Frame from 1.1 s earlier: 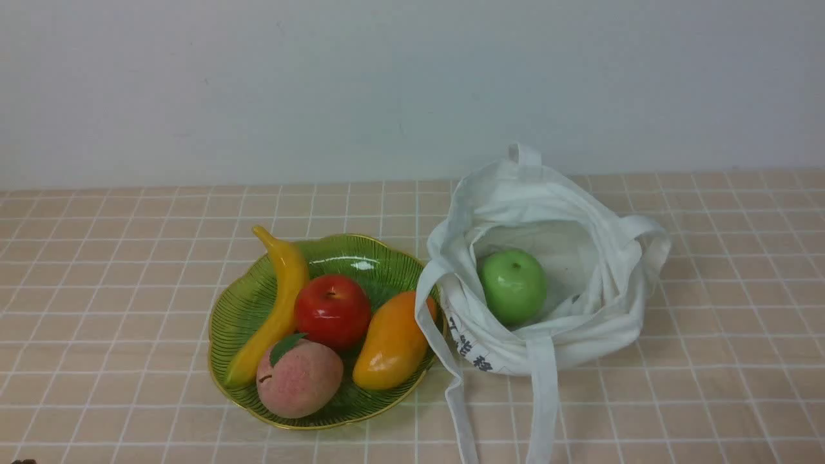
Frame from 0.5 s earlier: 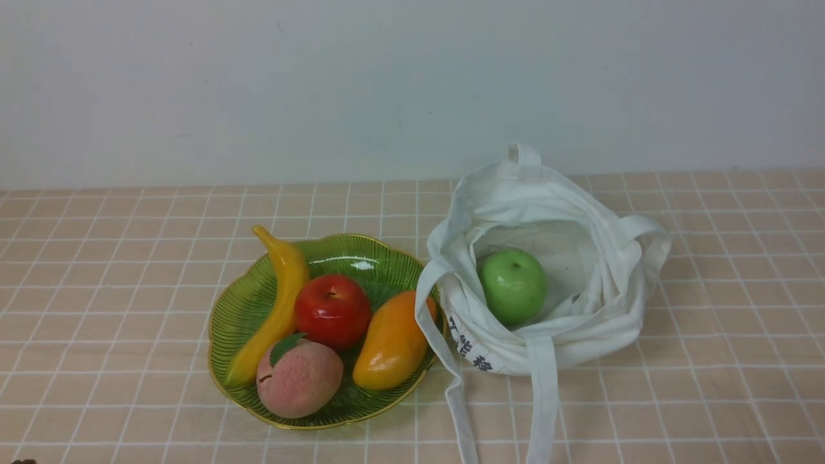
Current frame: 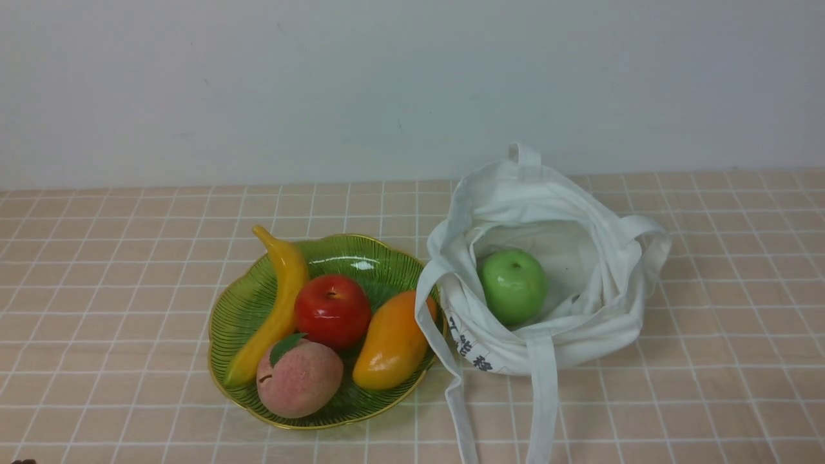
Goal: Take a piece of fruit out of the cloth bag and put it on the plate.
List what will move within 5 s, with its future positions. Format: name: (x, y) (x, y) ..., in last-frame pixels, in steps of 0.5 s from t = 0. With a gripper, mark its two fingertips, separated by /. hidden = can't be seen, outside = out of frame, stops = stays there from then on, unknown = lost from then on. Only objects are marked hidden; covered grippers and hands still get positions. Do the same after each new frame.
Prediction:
green apple: (512, 286) (512, 286) (512, 286) (512, 286) (512, 286) (512, 286) (512, 287) (514, 283) (535, 239) (484, 177) (385, 231)
robot's right gripper: outside outside outside outside (678, 347)/(682, 347) (513, 263)/(556, 247) (489, 265)/(541, 247) (489, 284)/(537, 268) (514, 236)/(560, 221) (435, 176)/(480, 150) (367, 232)/(416, 202)

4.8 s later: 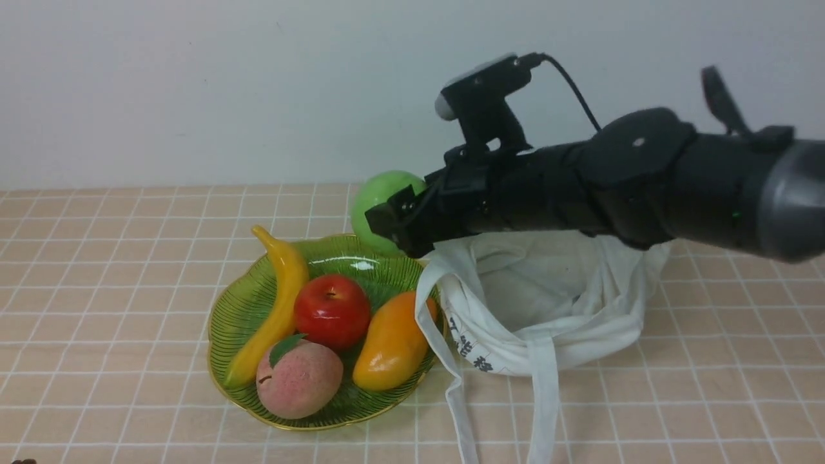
green apple: (391, 211) (374, 269) (361, 266) (348, 263) (338, 260) stops
red apple: (333, 312) (320, 320) stops
robot's right gripper: (375, 215)/(424, 184) (361, 248)/(414, 219) (393, 221)/(429, 200) (811, 112)/(812, 112) outside outside outside outside outside stops

